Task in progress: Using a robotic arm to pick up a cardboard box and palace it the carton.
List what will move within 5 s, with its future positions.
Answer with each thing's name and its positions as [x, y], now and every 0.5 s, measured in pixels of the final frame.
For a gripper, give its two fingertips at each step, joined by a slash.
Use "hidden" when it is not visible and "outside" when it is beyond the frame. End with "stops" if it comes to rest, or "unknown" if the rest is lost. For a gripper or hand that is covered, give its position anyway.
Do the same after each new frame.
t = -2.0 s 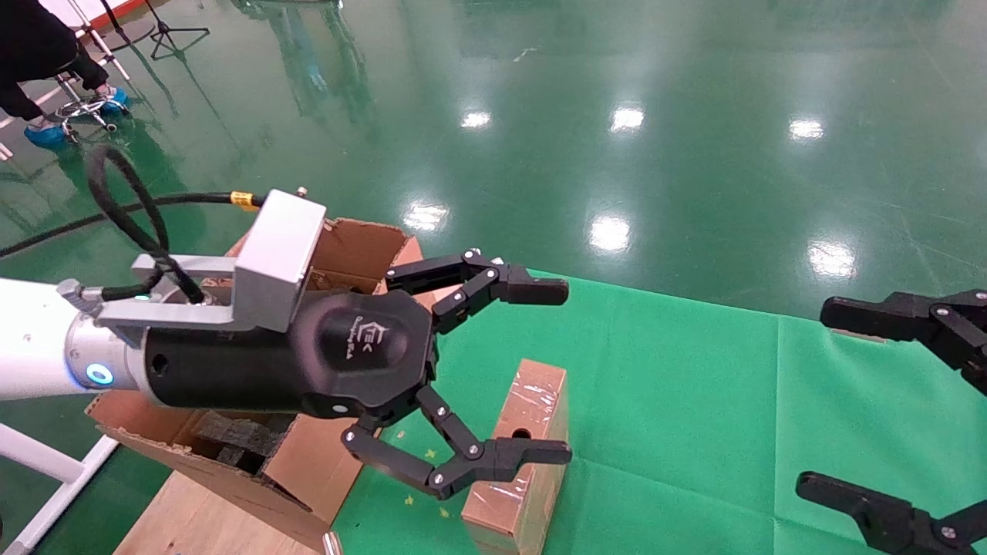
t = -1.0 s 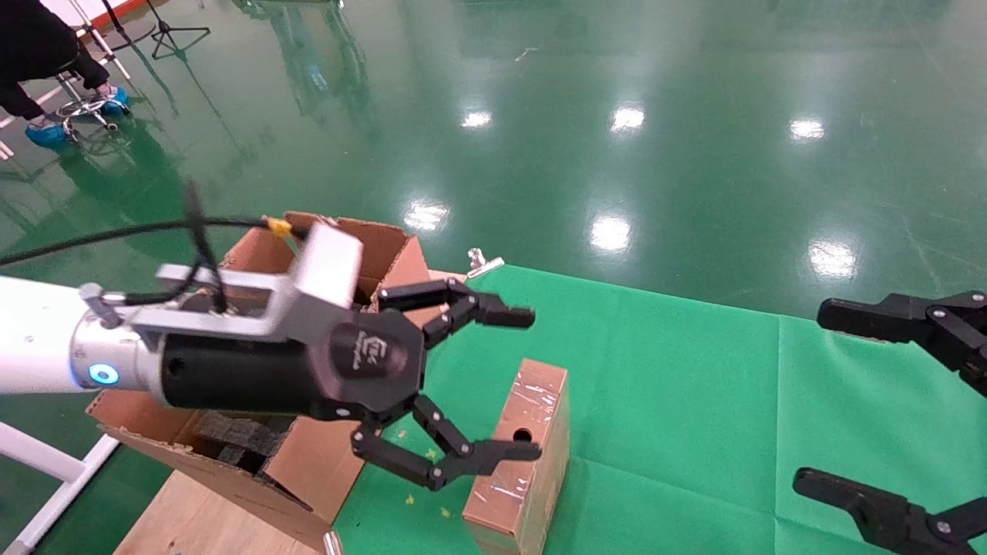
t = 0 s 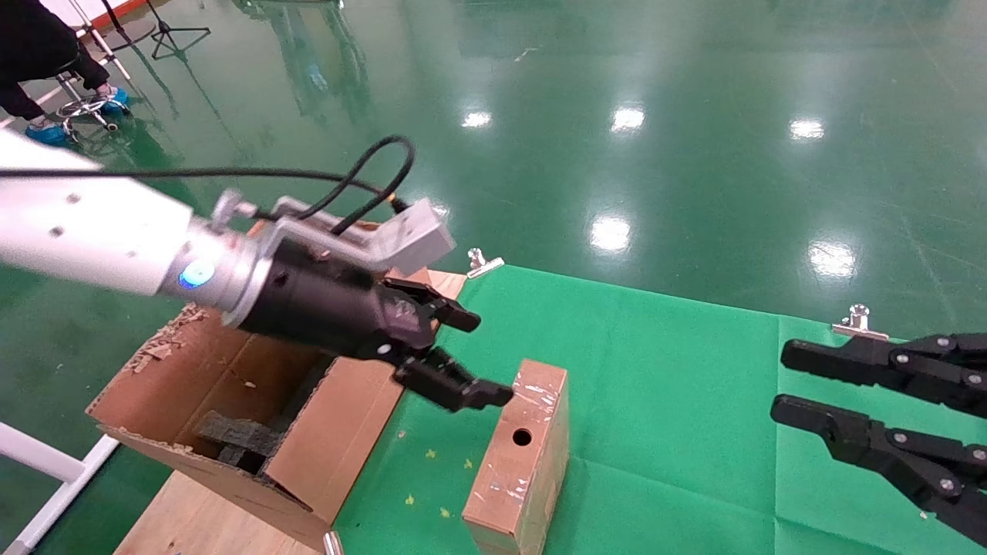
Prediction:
small taped cardboard box: [520, 467] [520, 467] [520, 467] [520, 467] [518, 469] [516, 473] [489, 395] [355, 266] [214, 290] [218, 346] [230, 356]
robot's left gripper: [510, 395]/[491, 331] [550, 406]/[512, 354] [565, 449]/[523, 391] [567, 483]/[526, 421] [565, 484]/[526, 422] [564, 481]/[531, 429] [544, 404]/[529, 377] [340, 203]/[329, 188] [237, 264]/[225, 255] [222, 315]/[211, 308] [236, 327]/[225, 321]
robot's right gripper: [932, 464]/[940, 398] [928, 439]/[930, 418] [928, 432]/[929, 424] [928, 432]/[929, 424] [928, 436]/[930, 420] [932, 463]/[940, 398] [956, 511]/[968, 372] [975, 536]/[985, 363] stops

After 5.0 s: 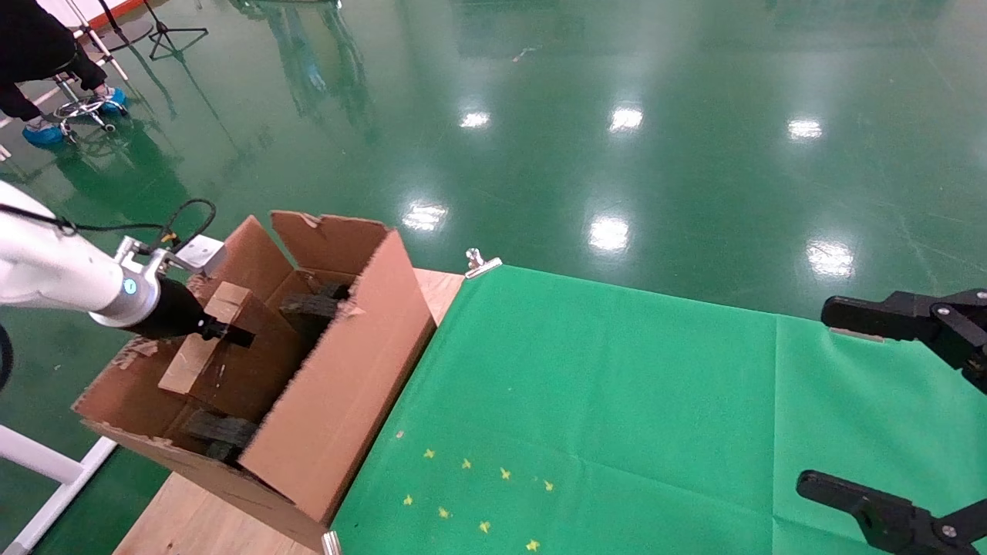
small taped cardboard box: [230, 356] [235, 356] [282, 383] [281, 384] [281, 384] [281, 384] [281, 384] hidden hidden [281, 384] [281, 384]
robot's left gripper: [236, 327]/[225, 321] [237, 329]/[224, 323] [258, 315]/[233, 304] [336, 220]/[299, 203] [367, 218]/[328, 197] [448, 252]/[417, 223] [516, 291]/[491, 244] [557, 348]/[543, 267] [563, 440]/[563, 305] [561, 452]/[563, 310] [562, 443]/[562, 306]

